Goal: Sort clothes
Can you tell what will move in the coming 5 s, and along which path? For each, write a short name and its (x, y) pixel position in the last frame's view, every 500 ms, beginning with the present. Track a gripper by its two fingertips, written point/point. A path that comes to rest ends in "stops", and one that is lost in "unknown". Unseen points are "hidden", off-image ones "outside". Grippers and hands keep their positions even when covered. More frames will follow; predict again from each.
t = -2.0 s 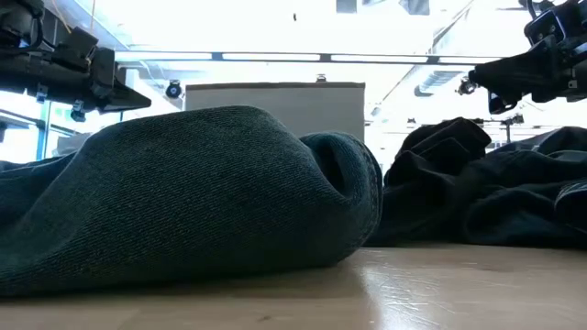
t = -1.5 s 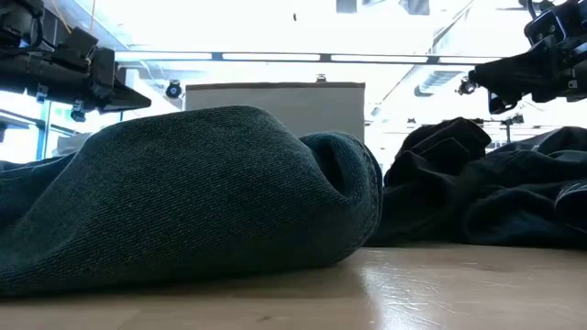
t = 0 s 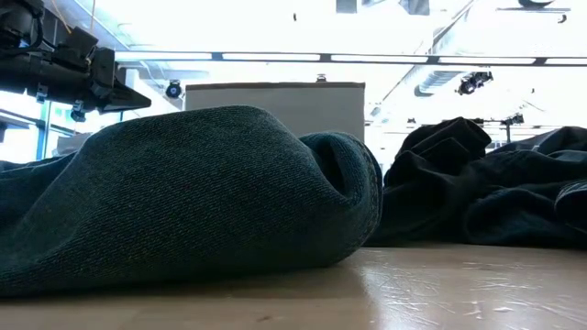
black garment: (424, 183) (424, 183) (424, 183) (424, 183) (423, 185) (422, 190) (390, 151) (354, 80) (339, 65) (329, 88) (326, 105)
blue jeans: (188, 204) (188, 204) (188, 204) (188, 204) (188, 204) (188, 204) (193, 205) (211, 212) (220, 216) stops
robot's right gripper: outside outside outside (395, 62)/(398, 67) (414, 114)/(431, 121) (429, 216)/(437, 216) (371, 16)/(373, 17) outside outside (259, 26)/(260, 28) (273, 46)/(281, 55)

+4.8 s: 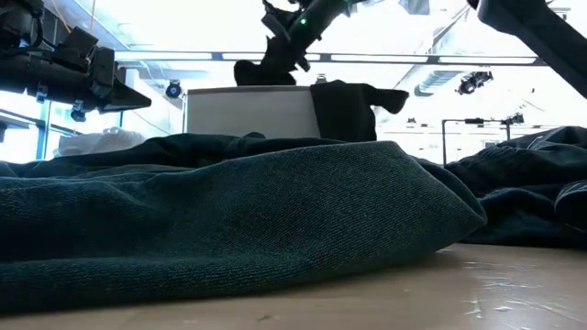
black garment: (323, 103) (330, 108) (338, 114) (336, 102) (334, 99) (331, 106) (328, 114) (327, 119) (324, 116) (319, 108) (314, 101)
beige fabric bin: (272, 151) (272, 151) (272, 151) (279, 142) (279, 138) (272, 143) (264, 148) (260, 151) stops
robot's right gripper: (258, 69)/(262, 73) (321, 59)/(332, 69) (338, 83)/(351, 84) (343, 100)/(344, 100) (324, 87)/(326, 87) (295, 94)/(302, 95) (307, 63)/(316, 67) (384, 120)/(390, 117) (347, 139)/(356, 140) (328, 68)/(337, 75) (310, 64)/(318, 70)

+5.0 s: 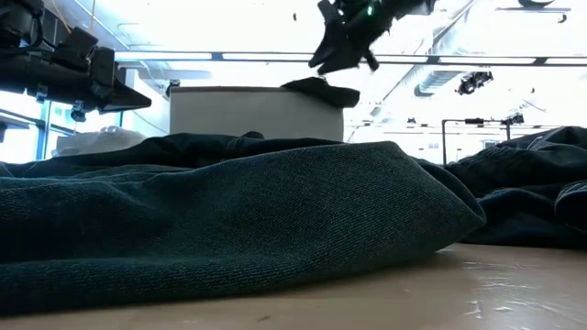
dark navy garment: (523, 190) (523, 190) (523, 190) (523, 190) (521, 188) (520, 187) (462, 138) (368, 55) (282, 55) (239, 99) (246, 121)
black baseball cap: (576, 207) (576, 207) (576, 207) (574, 208) (565, 211) (556, 213) (545, 215) (534, 217) stops
robot's right gripper: (310, 64)/(318, 70) (376, 103)/(387, 106) (292, 69)/(300, 76) (321, 29)/(328, 38) (428, 82)/(443, 93) (474, 225)/(498, 216) (424, 130)/(426, 129) outside outside (270, 127)/(271, 127) (289, 142)/(297, 142)

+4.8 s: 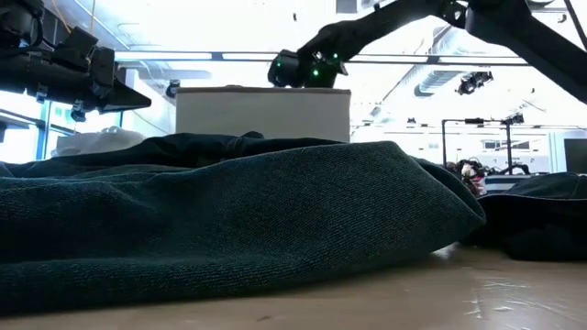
black baseball cap: (532, 217) (532, 217) (532, 217) (532, 217) (532, 217) (532, 217) (532, 217) (532, 217) (532, 217) (536, 219) (521, 198)
blue jeans: (220, 216) (220, 216) (220, 216) (220, 216) (220, 216) (220, 216) (191, 204) (197, 205) stops
robot's left gripper: (151, 102)/(152, 102) (151, 102)/(152, 102) (151, 102)/(152, 102) (151, 102)/(152, 102) (152, 102)/(152, 102) (143, 63)/(143, 63) stops
robot's right gripper: (295, 166)/(298, 166) (279, 87)/(291, 91) (232, 123)/(241, 132) (240, 90)/(249, 95) outside (265, 60)/(270, 83) (282, 196)/(294, 201) (267, 62)/(274, 76) (531, 79)/(523, 101) outside (528, 227)/(531, 226)

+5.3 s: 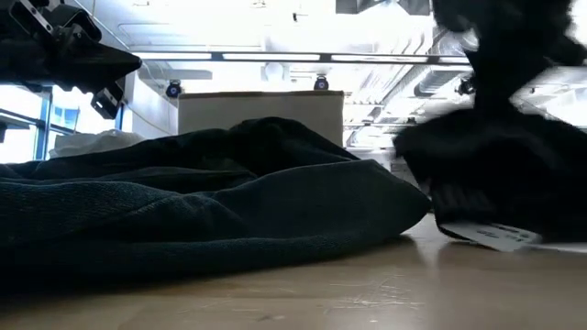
black baseball cap: (504, 176) (349, 9) (287, 53) hidden hidden hidden hidden hidden hidden hidden hidden
robot's right gripper: (470, 123)/(471, 123) outside (289, 27)/(290, 28) (280, 104)/(291, 110) (258, 60)/(269, 69) (255, 169)/(265, 172) (247, 131)/(257, 135) (273, 30)/(280, 35) (308, 41)/(313, 55) (256, 57)/(270, 69) (230, 136)/(247, 133)

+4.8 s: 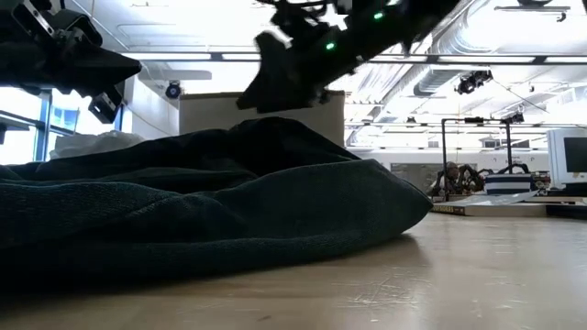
blue jeans: (200, 205) (200, 211) (172, 140) (199, 110) (270, 101) (268, 148) (267, 146) (264, 147) (262, 151) stops
white sock with tag: hidden hidden (225, 214) (280, 214) (355, 217) (361, 217) stops
white garment: (81, 176) (81, 176) hidden (92, 173) (100, 172) (88, 178) stops
robot's left gripper: (142, 69)/(141, 68) (142, 66)/(142, 65) outside outside (178, 29)/(178, 29) (174, 59)/(174, 59) (169, 63)/(169, 63) (168, 66)/(168, 65) (169, 64)/(169, 64) (166, 62)/(166, 62) (118, 115)/(118, 115)
robot's right gripper: (238, 101)/(255, 106) (253, 176)/(260, 173) (228, 37)/(228, 37) outside outside (270, 87)/(272, 87) (259, 33)/(269, 40) (261, 20)/(272, 25) (241, 146)/(253, 150) (271, 31)/(281, 35) (377, 67)/(387, 69)

